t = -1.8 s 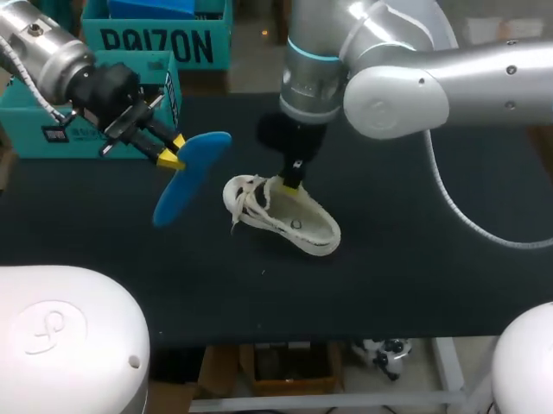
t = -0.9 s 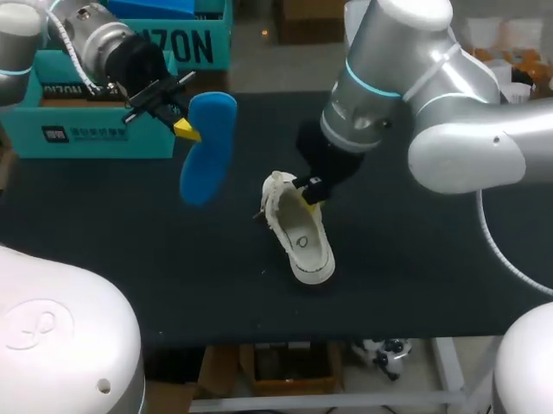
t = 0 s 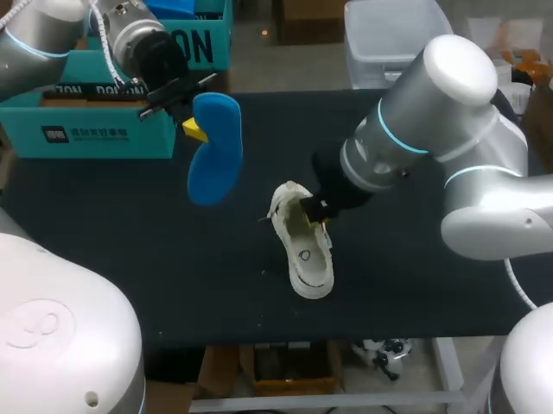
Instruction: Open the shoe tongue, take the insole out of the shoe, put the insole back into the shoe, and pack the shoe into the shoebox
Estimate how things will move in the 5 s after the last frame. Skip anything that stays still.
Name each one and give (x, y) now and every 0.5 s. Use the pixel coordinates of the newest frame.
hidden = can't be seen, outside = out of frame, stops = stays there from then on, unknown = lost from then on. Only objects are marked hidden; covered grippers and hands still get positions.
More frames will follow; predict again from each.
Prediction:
blue and white insole: (216, 149) (220, 154) (227, 184) (228, 224) (243, 241) (263, 265) (277, 279) (292, 286) (302, 282) (307, 280) (304, 276)
robot's left gripper: (208, 126) (212, 131) (215, 161) (219, 208) (228, 223) (260, 252) (265, 264) (285, 276) (294, 271) stops
robot's right gripper: (318, 218) (325, 222) (344, 228) (359, 217) (364, 213) (363, 221) (361, 224) (344, 240) (340, 248) (338, 250) (333, 245)

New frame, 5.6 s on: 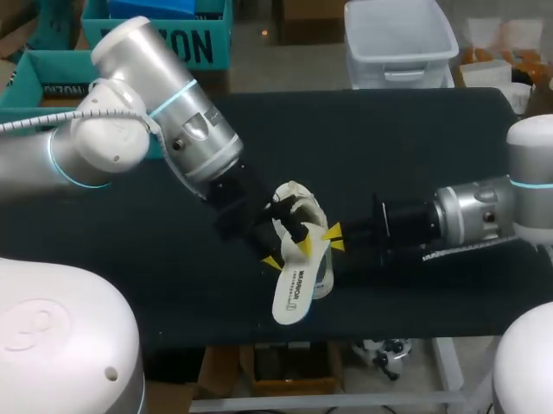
blue and white insole: (300, 272) (302, 279) (304, 286) (306, 291) (306, 287) (305, 284) (304, 279) (305, 279) (307, 275) (304, 276) (301, 275)
robot's left gripper: (294, 255) (273, 252) (258, 211) (251, 191) (251, 192) (255, 216) (247, 240) (246, 249) (266, 264) (276, 268) (282, 256)
robot's right gripper: (330, 243) (328, 250) (329, 255) (330, 262) (329, 267) (328, 255) (327, 251) (328, 251) (330, 249) (325, 251) (324, 251)

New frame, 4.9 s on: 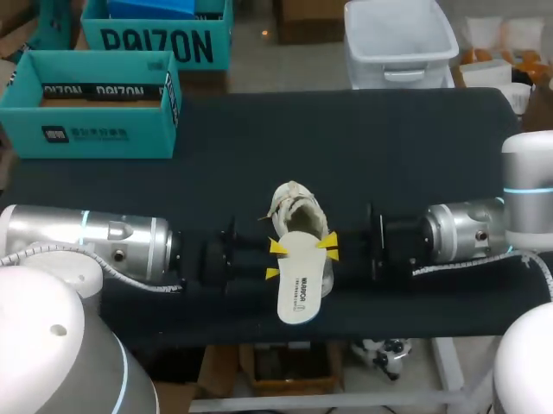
blue and white insole: (302, 276) (299, 269) (300, 265) (303, 260) (308, 254) (308, 250) (309, 245) (310, 243) stops
robot's left gripper: (279, 258) (287, 253) (288, 247) (290, 245) (292, 242) (294, 247) (292, 244) (295, 243) (296, 243) (294, 249) (298, 244)

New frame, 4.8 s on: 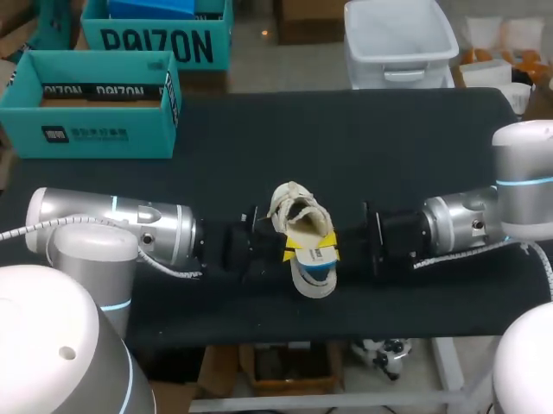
robot's left gripper: (295, 247) (300, 244) (299, 243) (297, 244) (298, 249) (300, 246) (300, 248) (303, 250) stops

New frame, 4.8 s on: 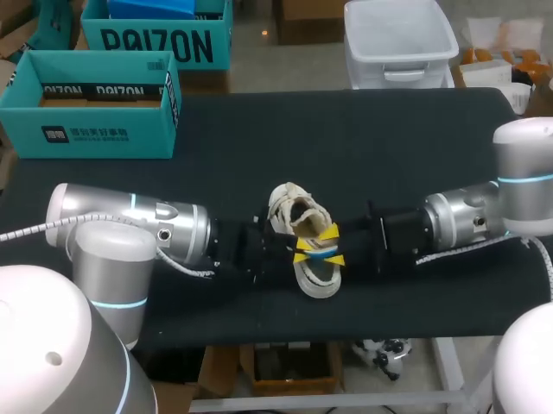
blue and white insole: (311, 232) (309, 234) (307, 236) (307, 238) (308, 240) (307, 240) (307, 240) (307, 241) stops
robot's left gripper: (305, 250) (305, 251) (295, 250) (271, 239) (247, 232) (232, 227) (220, 225) (202, 219) (201, 217) (209, 216) (210, 221)
robot's right gripper: (328, 250) (332, 255) (328, 262) (330, 267) (331, 272) (328, 268) (331, 257) (325, 264) (319, 268) (323, 264) (353, 236)

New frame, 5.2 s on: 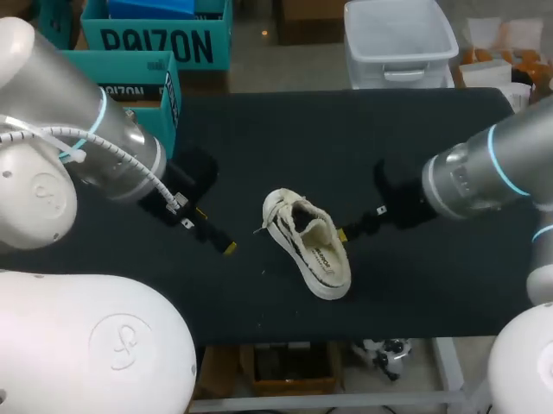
white canvas shoe: (308, 244) (308, 244) (308, 244) (308, 244) (308, 244) (308, 244) (308, 244) (308, 244) (308, 244) (309, 242) (297, 233)
blue and white insole: (309, 245) (309, 245) (309, 245) (309, 245) (309, 245) (309, 245) (309, 245) (309, 245) (310, 245) (311, 244) (298, 236)
robot's left gripper: (213, 229) (222, 244) (221, 244) (221, 244) (242, 272) (265, 275) (285, 263) (291, 250) (298, 248) (296, 244) (273, 232)
robot's right gripper: (362, 227) (385, 217) (392, 213) (401, 202) (402, 200) (419, 198) (423, 196) (422, 197) (420, 200) (417, 198) (417, 190)

